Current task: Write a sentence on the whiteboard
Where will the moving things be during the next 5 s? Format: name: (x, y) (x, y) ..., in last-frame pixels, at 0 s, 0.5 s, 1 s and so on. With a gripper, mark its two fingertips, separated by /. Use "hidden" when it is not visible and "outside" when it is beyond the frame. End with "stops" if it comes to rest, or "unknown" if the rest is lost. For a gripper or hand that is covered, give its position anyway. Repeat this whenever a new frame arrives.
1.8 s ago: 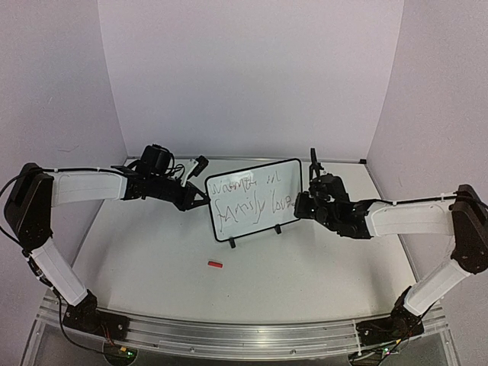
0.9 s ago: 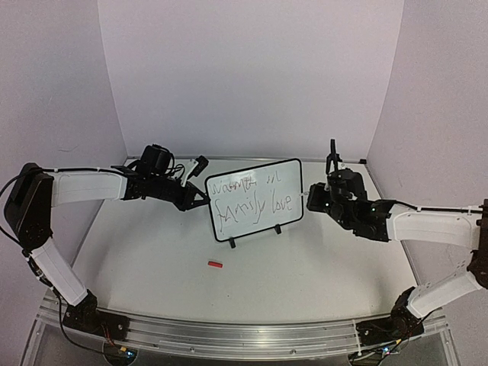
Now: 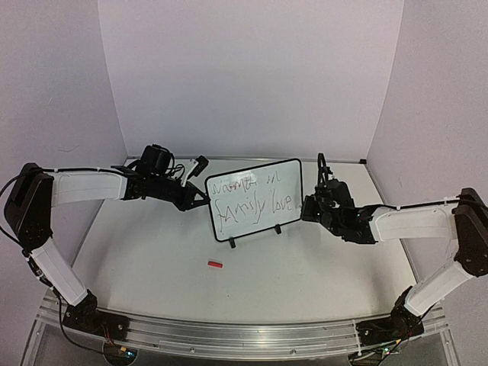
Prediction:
white marker pen: (307, 208) (309, 209) (311, 211) (309, 207) (301, 200) (274, 223) (261, 236) (260, 234) (267, 227) (274, 226) (289, 225)
left gripper: (210, 201)/(209, 198) (210, 202)/(209, 199) (210, 202)/(208, 199) (205, 206)/(204, 203) (198, 212)/(199, 208) (233, 232)/(225, 216) (255, 247)/(248, 234) (262, 244)/(262, 240) (269, 236)/(269, 232) (266, 239)/(267, 234) (254, 249)/(253, 244)
right gripper: (306, 210)/(308, 207) (308, 211)/(310, 208) (310, 212)/(313, 209) (310, 206)/(311, 203) (304, 195)/(304, 191) (278, 215)/(276, 211) (264, 228)/(262, 224) (260, 225)/(259, 221) (265, 213)/(265, 209) (275, 210)/(275, 206) (293, 207)/(293, 203)

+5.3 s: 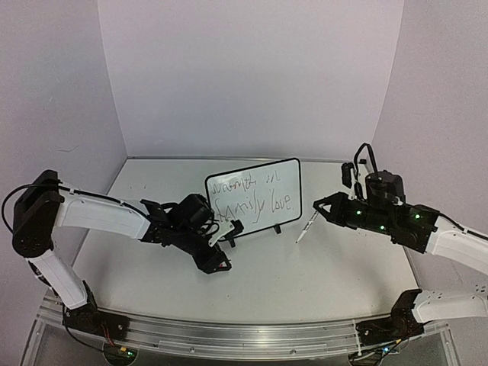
white marker pen: (309, 224) (310, 226) (310, 226) (311, 228) (311, 229) (311, 229) (312, 229) (299, 229) (282, 227) (274, 229) (271, 230)
red marker cap: (215, 264) hidden hidden (219, 270) (219, 270) (219, 270) (219, 270) (230, 263) (244, 255) (250, 254) (251, 254)
left gripper: (230, 268)/(227, 260) (225, 271)/(223, 263) (222, 271)/(220, 263) (220, 279)/(217, 268) (217, 279)/(215, 270) (219, 276)/(216, 269) (221, 271)/(218, 267) (231, 266)/(229, 262) (242, 260)/(241, 257) (248, 260)/(246, 257) (249, 260)/(247, 256)
right gripper: (314, 207)/(314, 203) (316, 208)/(316, 204) (316, 208)/(316, 204) (316, 209)/(317, 206) (316, 210)/(317, 206) (317, 210)/(317, 206) (318, 212)/(318, 208) (306, 212)/(306, 208) (291, 211)/(291, 207) (283, 212)/(283, 209) (280, 212)/(280, 208)

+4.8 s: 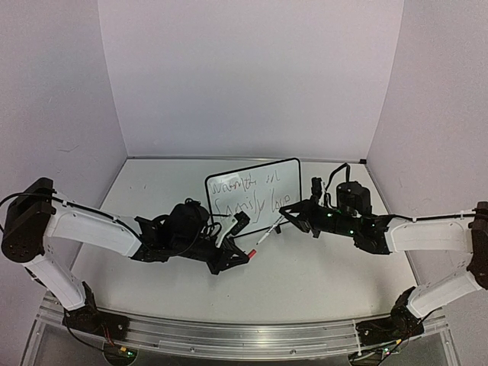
white marker pen: (271, 230) (271, 230) (270, 231) (269, 232) (268, 230) (266, 227) (264, 228) (262, 229) (260, 228) (262, 232) (282, 237)
red marker cap: (251, 255) (251, 253) (252, 252) (252, 252) (254, 247) (256, 243) (254, 244) (252, 244) (250, 243) (252, 246) (272, 250)
left gripper: (249, 261)/(247, 257) (249, 260)/(248, 256) (250, 259)/(248, 255) (250, 259)/(248, 255) (252, 254)/(250, 250) (254, 250)/(253, 245) (253, 250)/(251, 246) (251, 251)/(249, 247) (250, 250)/(248, 246) (253, 244)/(252, 239) (241, 229)/(241, 225)
right gripper: (280, 212)/(280, 208) (279, 213)/(279, 209) (279, 214)/(279, 210) (278, 215)/(278, 211) (274, 214)/(274, 210) (270, 212)/(270, 208) (268, 213)/(268, 209) (265, 214)/(265, 210) (263, 213)/(263, 209) (266, 216)/(266, 212) (288, 220)/(288, 217)

